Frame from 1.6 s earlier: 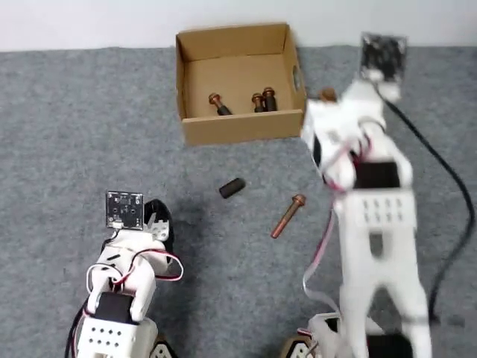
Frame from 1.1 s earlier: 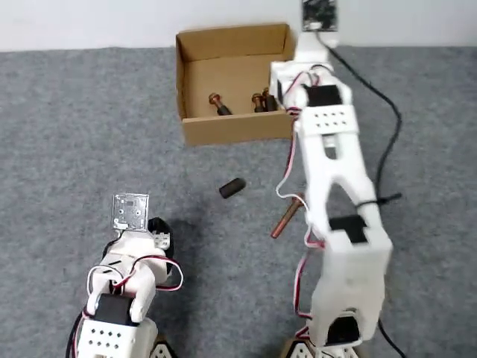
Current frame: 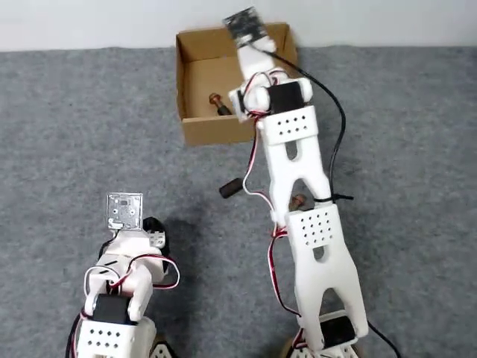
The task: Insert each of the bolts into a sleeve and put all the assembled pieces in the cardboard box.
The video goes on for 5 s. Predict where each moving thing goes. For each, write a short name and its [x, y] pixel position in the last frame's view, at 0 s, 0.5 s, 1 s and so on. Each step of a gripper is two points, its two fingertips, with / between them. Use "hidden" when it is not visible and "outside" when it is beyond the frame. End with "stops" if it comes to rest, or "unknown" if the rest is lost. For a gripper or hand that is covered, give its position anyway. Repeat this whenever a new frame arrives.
black sleeve: [232, 188] [232, 188] [232, 188] [232, 188] hidden hidden hidden hidden hidden [368, 241] [368, 241]
left gripper: [148, 219]/[153, 219] [146, 218]/[151, 218] [145, 218]/[149, 218] [144, 218]/[148, 218] [144, 218]/[148, 218] [144, 218]/[148, 218] [146, 218]/[150, 218] [148, 217]/[153, 217] [153, 213]/[158, 213] [177, 202]/[185, 204] [242, 197]/[259, 207]
right gripper: [240, 113]/[257, 107] [237, 146]/[248, 134] [234, 178]/[238, 161] [230, 193]/[232, 175] [233, 195]/[229, 182] [230, 188]/[227, 175] [244, 178]/[251, 169] [285, 195]/[298, 193] [351, 242]/[367, 247] [359, 239]/[377, 248] [359, 239]/[377, 248]

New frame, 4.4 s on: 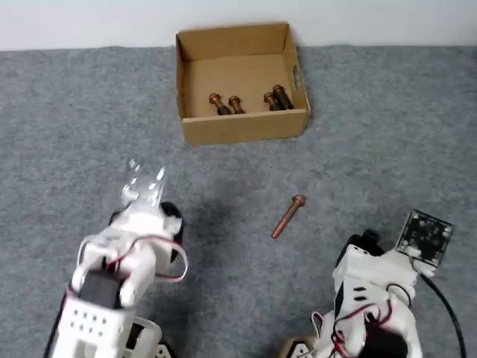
copper bolt: [288, 216] [288, 216] [287, 216] [285, 216] [286, 207] [287, 178] [242, 200] [187, 205] [180, 214] [199, 220] [224, 224]
black sleeve: [368, 241] [368, 241] [368, 241] [368, 241] [368, 241] [368, 241] [362, 240] [328, 238] [278, 247] [256, 252] [241, 256]
left gripper: [164, 203]/[170, 204] [229, 198]/[244, 206] [262, 198]/[280, 208] [274, 201]/[289, 209] [285, 194]/[298, 200] [287, 163]/[299, 169] [240, 185]/[253, 189] [179, 194]/[194, 197] [168, 201]/[184, 207] [185, 205]/[201, 212] [209, 208]/[225, 215]
right gripper: [359, 239]/[377, 248] [359, 239]/[377, 248] [359, 239]/[377, 248] [359, 239]/[377, 248] [359, 239]/[377, 248] [359, 239]/[377, 248] [352, 238]/[371, 247] [318, 239]/[337, 241] [269, 252]/[287, 245] [246, 257]/[263, 245] [231, 260]/[247, 245]

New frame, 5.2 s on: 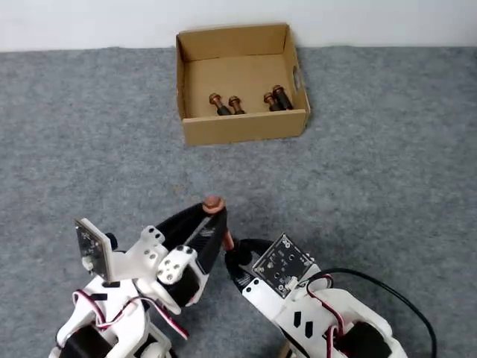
copper bolt: [221, 222] [224, 222] [224, 238] [234, 249] [256, 245] [304, 217] [318, 162] [301, 94] hidden hidden hidden
black sleeve: [241, 256] [241, 256] [240, 256] [240, 257] [257, 248] [305, 222] [320, 169] [302, 100] hidden hidden hidden
left gripper: [205, 206]/[222, 213] [209, 207]/[226, 214] [208, 226]/[225, 233] [209, 243]/[229, 258] [180, 239]/[196, 251] [127, 216]/[133, 217] [135, 222]/[141, 223] stops
right gripper: [231, 260]/[247, 245] [231, 260]/[247, 245] [230, 262]/[246, 245] [231, 263]/[247, 245] [247, 251]/[265, 236] [293, 220]/[314, 213] [308, 169]/[329, 165] [292, 101]/[310, 97] [274, 99]/[289, 94] [256, 114]/[268, 109] [254, 116]/[269, 110]

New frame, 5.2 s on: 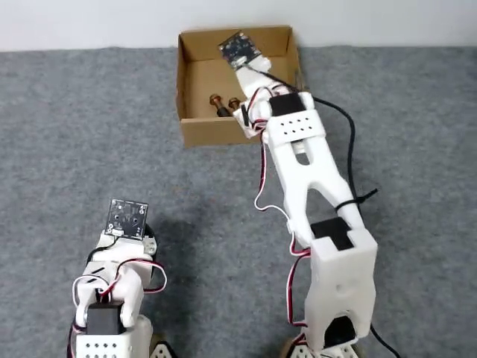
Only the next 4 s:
right gripper: [253, 117]/[270, 110] [265, 144]/[282, 139] [281, 188]/[297, 184] [297, 233]/[313, 229] [321, 239]/[331, 240] [322, 231]/[330, 232] [317, 219]/[324, 219] [319, 239]/[325, 240] [320, 260]/[326, 261]

